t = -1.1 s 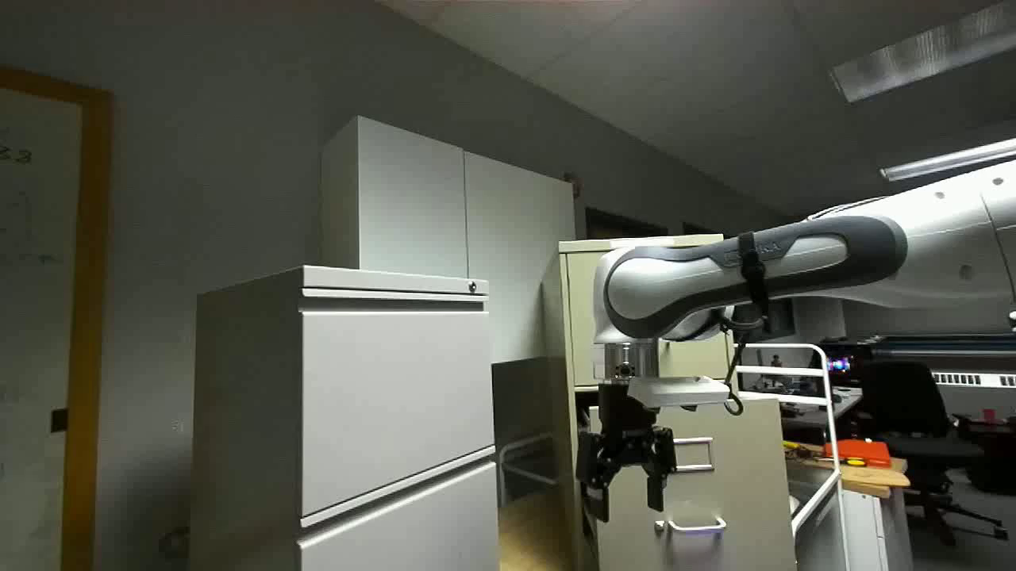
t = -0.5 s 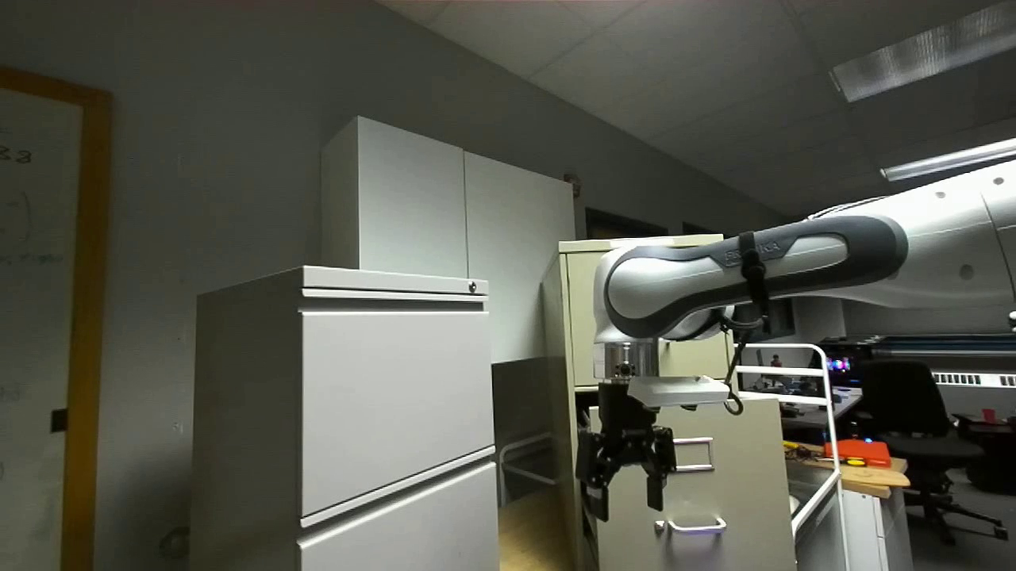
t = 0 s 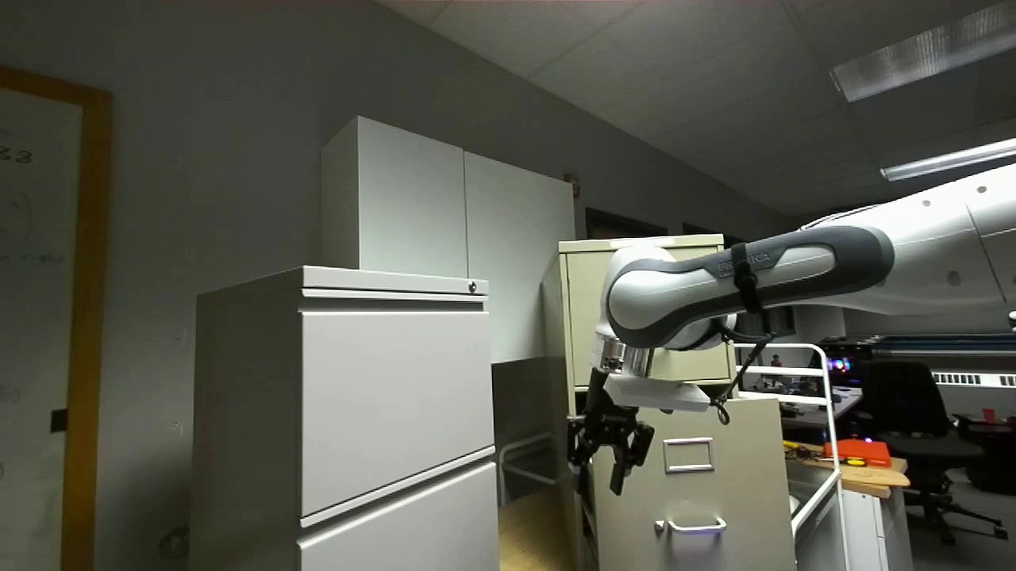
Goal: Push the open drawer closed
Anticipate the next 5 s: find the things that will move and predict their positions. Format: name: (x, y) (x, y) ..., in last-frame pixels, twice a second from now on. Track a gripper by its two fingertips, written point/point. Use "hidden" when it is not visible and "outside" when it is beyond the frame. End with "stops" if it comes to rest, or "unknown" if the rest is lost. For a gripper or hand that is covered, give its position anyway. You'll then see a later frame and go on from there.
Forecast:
beige filing cabinet drawer: (691, 496) (691, 496) (686, 490) (680, 482) (679, 480) (678, 479) (678, 479) (677, 478) (672, 475) (667, 468) (664, 465)
gripper: (617, 490)/(580, 488) (599, 470)/(594, 469) (594, 465)/(593, 464) (591, 460)/(590, 459) (591, 458)/(590, 456) (605, 461)/(604, 460) (725, 489)/(724, 487) (733, 484)/(732, 484) (684, 465)/(683, 465) (661, 456)/(661, 455) (650, 449)/(650, 448)

